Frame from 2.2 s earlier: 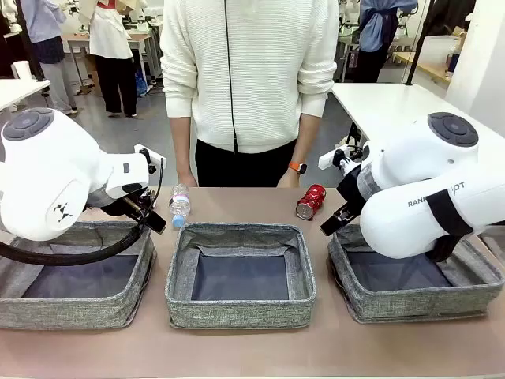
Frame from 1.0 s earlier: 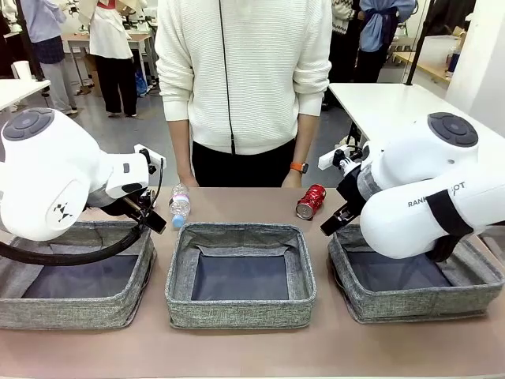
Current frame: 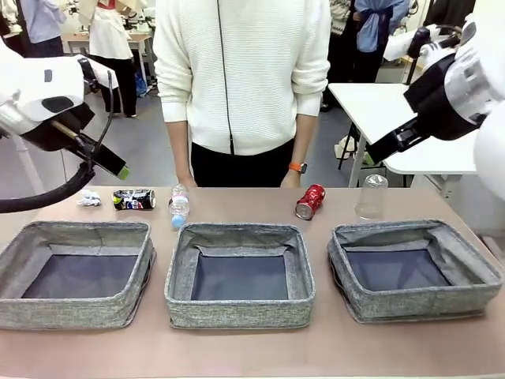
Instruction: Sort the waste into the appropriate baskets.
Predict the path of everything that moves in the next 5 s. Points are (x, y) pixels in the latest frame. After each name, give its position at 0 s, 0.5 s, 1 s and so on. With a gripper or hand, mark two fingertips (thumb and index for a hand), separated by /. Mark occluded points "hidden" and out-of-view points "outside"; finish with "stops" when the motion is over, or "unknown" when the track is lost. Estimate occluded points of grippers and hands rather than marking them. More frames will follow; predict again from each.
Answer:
hand on the right: (280, 193)/(285, 205) (293, 183)/(297, 194) (305, 172)/(309, 183) (318, 162)/(320, 172) (327, 160)/(350, 171) stops
robot's left gripper: (126, 174)/(96, 157) (30, 153)/(42, 160) outside/(8, 171) outside stops
robot's right gripper: (408, 142)/(369, 157) (464, 138)/(451, 110) outside outside outside outside (459, 160)/(451, 151) (457, 160)/(447, 152) (457, 159)/(446, 152) (457, 159)/(444, 153) (437, 181)/(442, 198)

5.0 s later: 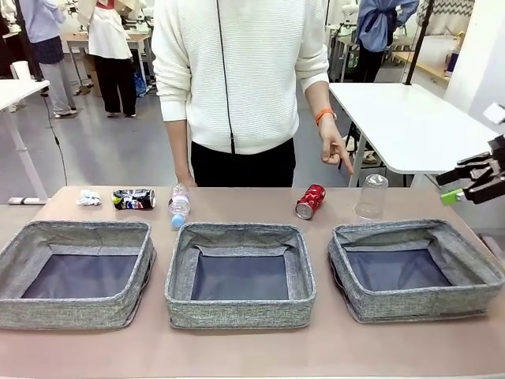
clear plastic cup: (372, 197) (372, 197) (372, 197) (372, 197) (372, 197) (372, 198) (371, 199) (370, 199) (373, 197) (416, 144) (418, 125)
hand on the right: (324, 160)/(351, 174) (325, 160)/(352, 173) (325, 159)/(353, 173) (326, 159)/(353, 172) (325, 159)/(353, 172) (325, 160)/(353, 173) (325, 161)/(353, 174) (325, 161)/(352, 174) (325, 161)/(353, 174) (306, 179)/(316, 185) (299, 184)/(305, 189)
robot's right gripper: (437, 181)/(442, 198) (431, 173)/(434, 191) (403, 172)/(407, 189) (393, 179)/(394, 195) (376, 184)/(379, 198) (366, 188)/(369, 201) (364, 195)/(364, 197) (366, 193)/(367, 197) (368, 195)/(368, 195) (404, 148)/(404, 148) (422, 112)/(422, 112)

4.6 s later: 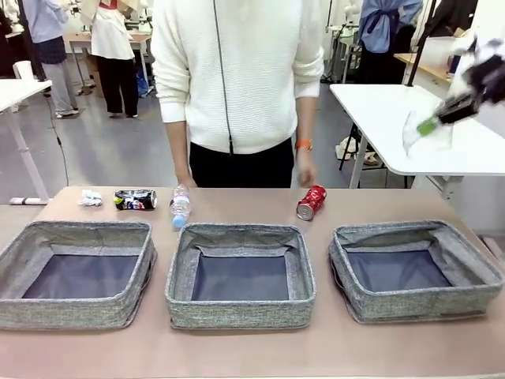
clear plastic cup: (426, 131) (416, 124) (405, 117) (395, 109) (384, 102) (374, 95) (363, 88) (353, 80) (348, 78) (341, 80) (302, 79)
hand on the right: (301, 183)/(307, 188) (298, 184)/(305, 190) (296, 185)/(302, 192) (294, 186)/(300, 193) (292, 187)/(298, 195) (290, 188)/(296, 197) (288, 189)/(294, 199) (286, 190)/(291, 201) stops
robot's right gripper: (417, 131)/(417, 131) (422, 113)/(422, 113) (424, 111)/(424, 111) (415, 107)/(415, 107) (415, 107)/(415, 107) (402, 104)/(402, 104) (349, 83)/(349, 83) (349, 83)/(349, 83) (337, 83)/(337, 83) (333, 86)/(333, 85) (294, 75)/(294, 75)

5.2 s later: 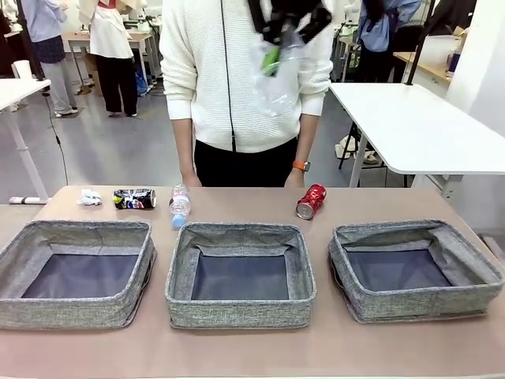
clear plastic cup: (279, 77) (241, 121) (238, 107) (233, 97) (230, 92) (230, 92) (230, 92) (230, 92) (230, 92) (230, 92) (240, 154)
hand on the right: (284, 190)/(290, 201) (283, 191)/(289, 202) (283, 192)/(289, 203) (283, 192)/(289, 203) (283, 192)/(289, 203) (283, 192)/(289, 203) (278, 185)/(281, 197) (252, 153)/(244, 167) (223, 153)/(240, 177) (223, 156)/(244, 182) (223, 155)/(243, 182)
robot's right gripper: (269, 75)/(268, 75) (233, 121)/(232, 121) (229, 108)/(228, 108) (226, 88)/(225, 88) (224, 94)/(224, 94) (224, 94)/(223, 94) (224, 94)/(223, 94) (224, 94)/(223, 94) (224, 94)/(223, 94) (224, 94)/(223, 94) (238, 146)/(237, 146)

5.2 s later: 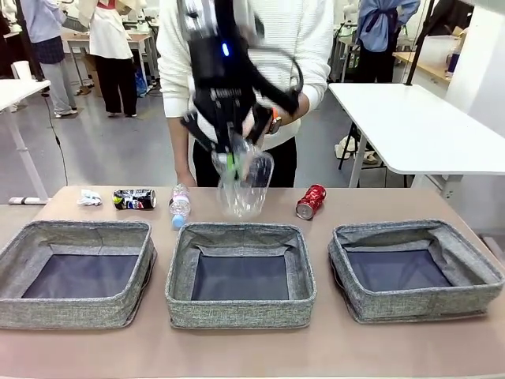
clear plastic cup: (245, 178) (265, 244) (279, 255) (275, 249) (256, 267) (249, 259) stops
hand on the left: (196, 192)/(191, 203) (194, 192)/(189, 203) (194, 191)/(189, 202) (193, 192)/(188, 203) (195, 192)/(190, 203) (197, 193)/(192, 204) (188, 193)/(184, 204) (177, 193)/(173, 204) (180, 192)/(176, 203) (189, 191)/(185, 202) (199, 189)/(195, 200)
hand on the right: (223, 155)/(243, 182) (222, 155)/(241, 184) (223, 157)/(242, 186) (225, 159)/(244, 188) (225, 159)/(244, 186) (231, 153)/(244, 176) (254, 167)/(262, 184) (277, 192)/(283, 202) (269, 192)/(275, 204) (277, 192)/(282, 203) (285, 191)/(291, 202)
robot's right gripper: (233, 183)/(232, 183) (257, 235)/(257, 235) (269, 249)/(268, 249) (286, 239)/(246, 234) (281, 238)/(249, 232) (273, 229)/(231, 217) (283, 206)/(273, 179) (377, 196)/(383, 149) (439, 210)/(448, 165) (436, 206)/(446, 160) (436, 206)/(445, 160)

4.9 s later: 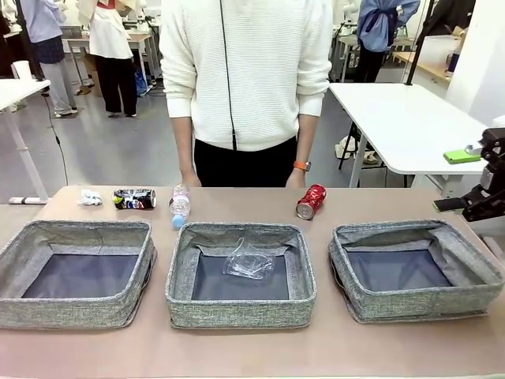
hand on the left: (200, 190)/(196, 201) (196, 186)/(190, 195) (131, 163)/(114, 173) (125, 161)/(103, 175) (126, 162)/(103, 175) (127, 162)/(105, 175) (128, 163)/(107, 176) (128, 164)/(108, 178) stops
robot's left gripper: outside outside outside outside (3, 159)/(1, 169) (51, 177)/(28, 169) (58, 172)/(33, 167) (87, 174)/(62, 175) (96, 190)/(71, 189) (96, 197)/(71, 196) (90, 196)/(86, 196)

